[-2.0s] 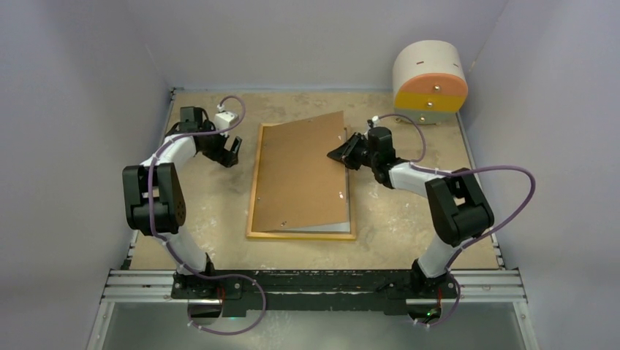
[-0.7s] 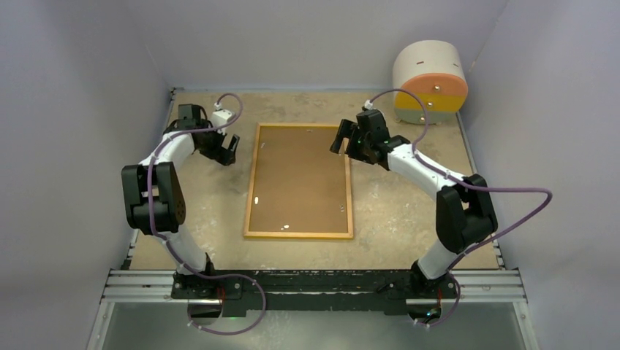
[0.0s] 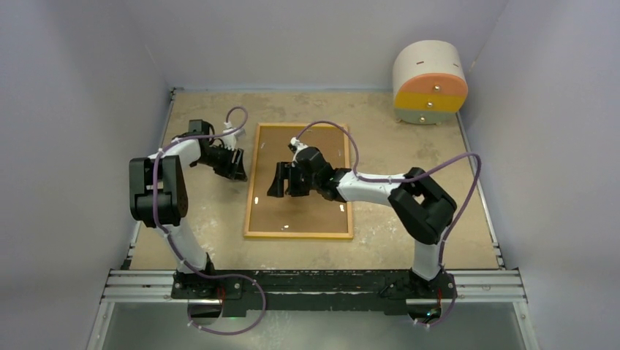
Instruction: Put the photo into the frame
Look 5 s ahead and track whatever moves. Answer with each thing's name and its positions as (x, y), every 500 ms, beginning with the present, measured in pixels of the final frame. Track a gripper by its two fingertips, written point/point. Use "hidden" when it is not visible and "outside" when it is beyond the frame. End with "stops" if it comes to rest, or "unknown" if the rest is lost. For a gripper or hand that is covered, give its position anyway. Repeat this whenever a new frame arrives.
robot's left gripper: (239, 175)/(247, 179) (247, 180)/(251, 182) (249, 181)/(251, 182) (249, 181)/(251, 182) (249, 181)/(251, 182) (250, 182)/(251, 182) (250, 182)/(251, 182) (250, 182)/(251, 182) (250, 182)/(251, 182) (250, 182)/(250, 182) (248, 168)/(249, 169)
robot's right gripper: (269, 192)/(285, 191) (258, 194)/(270, 194) (251, 197)/(261, 198) (248, 199)/(257, 200) (249, 198)/(257, 200) (252, 200)/(260, 202) (250, 200)/(255, 201) (251, 198)/(255, 199) (251, 198)/(255, 199) (250, 198)/(255, 199) (272, 161)/(280, 165)

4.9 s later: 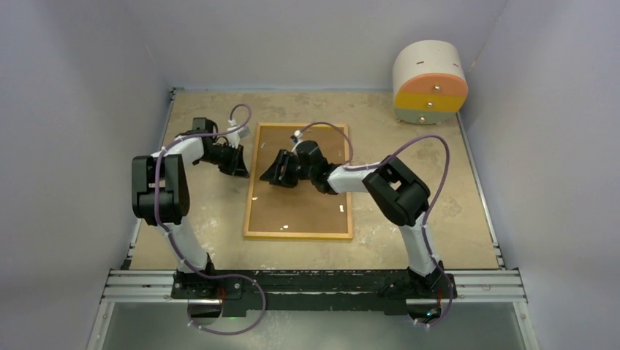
wooden picture frame: (300, 181) (300, 181) (300, 181) (302, 181) (304, 181) (304, 181) (306, 182) (312, 185) (319, 189) stops
brown backing board: (300, 181) (300, 181) (300, 181) (302, 181) (304, 181) (304, 181) (306, 182) (312, 185) (319, 189) stops
robot's left gripper: (248, 175)/(249, 175) (250, 164)/(251, 165) (251, 166)/(252, 166) (254, 166)/(255, 167) (255, 166)/(256, 167) (252, 163)/(255, 164) (257, 154)/(260, 154) (263, 157)/(264, 157) (272, 166)/(273, 167) stops
robot's right gripper: (262, 177)/(270, 181) (272, 144)/(280, 147) (268, 143)/(274, 146) (259, 144)/(266, 147) (257, 144)/(263, 147) (260, 144)/(267, 148) (268, 137)/(275, 140) (272, 148)/(278, 151) (274, 148)/(281, 151) stops

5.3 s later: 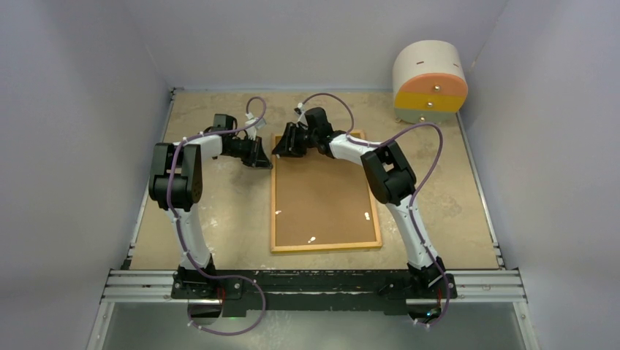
wooden picture frame: (323, 191) (323, 191) (323, 191) (323, 192) (324, 192) (324, 192) (323, 192) (312, 192) (298, 190) stops
brown backing board: (323, 191) (323, 191) (323, 191) (323, 192) (324, 192) (324, 192) (323, 192) (312, 192) (298, 190) stops
robot's left gripper: (272, 166)/(272, 167) (272, 166)/(272, 167) (272, 166)/(272, 167) (271, 167)/(272, 167) (270, 169)/(271, 170) (258, 177)/(264, 181) (264, 193)/(269, 200) (267, 200)/(273, 207) (268, 200)/(274, 215) (212, 149)/(223, 156) (222, 172)/(229, 175)
robot's right gripper: (273, 153)/(279, 155) (271, 154)/(277, 155) (270, 154)/(276, 155) (270, 155)/(276, 156) (267, 157)/(274, 158) (327, 119)/(346, 128) (352, 151)/(372, 163) (315, 130)/(335, 136) (281, 130)/(301, 133) (330, 136)/(353, 143) (343, 186)/(364, 195)

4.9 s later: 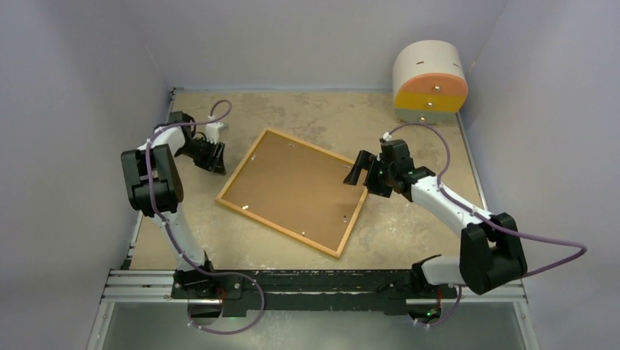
wooden picture frame: (298, 190) (308, 196) (312, 194) (315, 191) stops
brown backing board: (298, 190) (308, 196) (312, 194) (315, 191) stops
robot's left gripper: (219, 169)/(226, 172) (233, 179)/(239, 184) (234, 183)/(239, 187) (241, 186)/(247, 191) (248, 196)/(253, 201) (249, 179)/(252, 180) stops
robot's right gripper: (345, 181)/(367, 190) (346, 179)/(367, 189) (364, 177)/(385, 188) (361, 174)/(381, 188) (362, 157)/(382, 170) (325, 149)/(342, 157) (270, 168)/(282, 172) (257, 171)/(268, 175) (253, 171)/(263, 175) (249, 174)/(258, 178) (249, 175)/(258, 179)

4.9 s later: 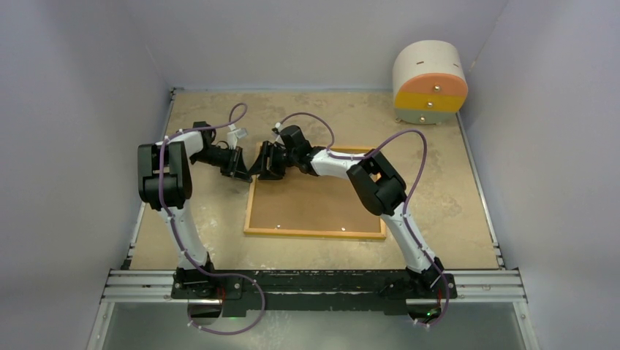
wooden picture frame: (317, 190) (317, 190) (317, 190) (317, 190) (312, 186) (304, 180) (301, 178) (301, 178) (309, 182) (323, 189) (326, 189)
brown backing board: (317, 190) (317, 190) (317, 190) (317, 190) (312, 186) (304, 180) (301, 178) (301, 178) (309, 182) (323, 189) (326, 189)
robot's left gripper: (251, 180)/(252, 180) (251, 180)/(252, 180) (239, 181)/(241, 182) (240, 192)/(243, 195) (244, 198)/(247, 202) (254, 221)/(259, 233) (251, 187)/(256, 205) (225, 156)/(236, 165) (243, 175)/(247, 177) (265, 199)/(267, 203) (266, 192)/(269, 195)
robot's right gripper: (249, 175)/(258, 179) (249, 175)/(257, 178) (285, 154)/(299, 162) (367, 160)/(387, 175) (354, 155)/(375, 166) (307, 118)/(328, 123) (314, 107)/(338, 112) (336, 170)/(358, 179) (335, 183)/(354, 194) (340, 169)/(358, 180) (289, 192)/(305, 198)

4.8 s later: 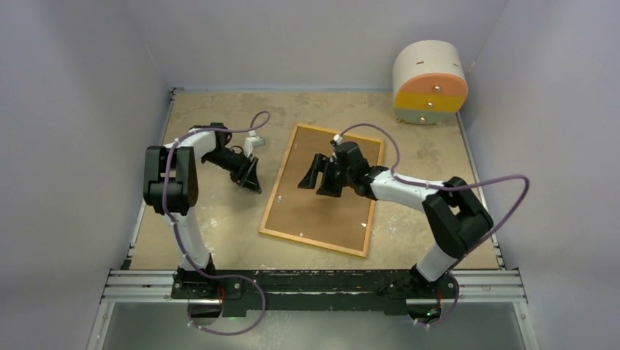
robot's left gripper: (258, 188)/(262, 191) (268, 192)/(270, 194) (268, 195)/(270, 196) (268, 195)/(270, 196) (268, 195)/(270, 196) (268, 195)/(270, 196) (271, 165)/(276, 168) (279, 169)/(282, 169) stops
robot's right gripper: (300, 185)/(316, 191) (276, 196)/(290, 202) (272, 197)/(285, 202) (270, 193)/(282, 199) (266, 191)/(278, 197) (266, 190)/(278, 196) (294, 154)/(306, 162) (293, 142)/(305, 148) (290, 138)/(300, 143) (288, 138)/(297, 143) (282, 141)/(291, 146)

